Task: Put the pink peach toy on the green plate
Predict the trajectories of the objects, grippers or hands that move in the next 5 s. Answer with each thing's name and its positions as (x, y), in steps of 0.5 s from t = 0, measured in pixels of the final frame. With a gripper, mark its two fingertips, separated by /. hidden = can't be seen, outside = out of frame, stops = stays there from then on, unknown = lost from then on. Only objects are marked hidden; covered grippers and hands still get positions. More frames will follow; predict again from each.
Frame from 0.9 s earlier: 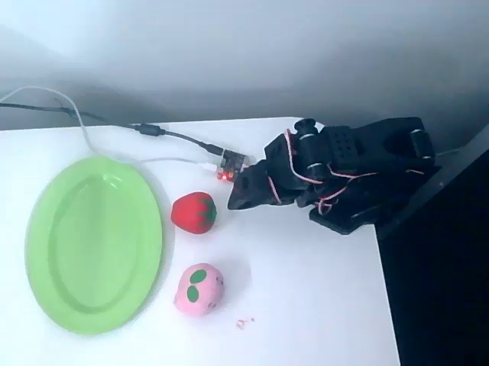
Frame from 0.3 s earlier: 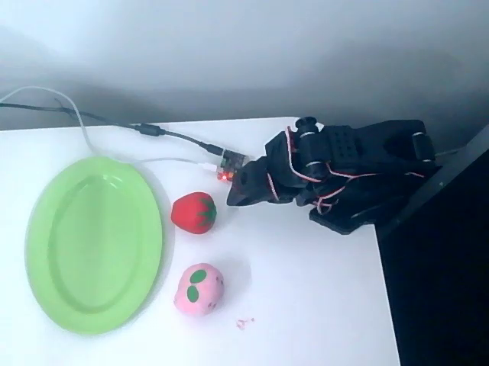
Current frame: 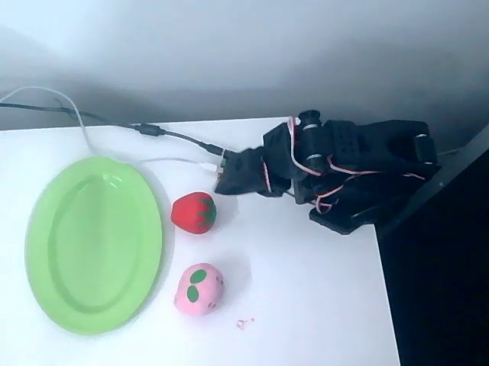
pink peach toy: (199, 290) (199, 290) (199, 290) (198, 292) (191, 300) (177, 296) (155, 273) (133, 249) (124, 241) stops
gripper: (201, 188)/(201, 188) (141, 174)/(184, 191) (177, 307)/(226, 301) (157, 337)/(212, 326) (154, 349)/(175, 342) (125, 313)/(133, 312) (68, 228)/(77, 227) (57, 251)/(85, 245) (47, 253)/(105, 242) (62, 157)/(81, 162) (186, 171)/(186, 171)

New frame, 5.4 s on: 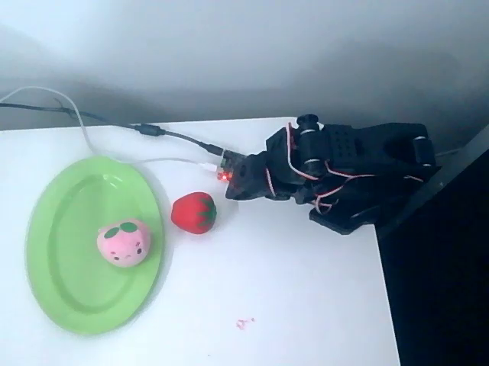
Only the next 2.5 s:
gripper: (212, 189)/(212, 189) (223, 200)/(223, 200) stops

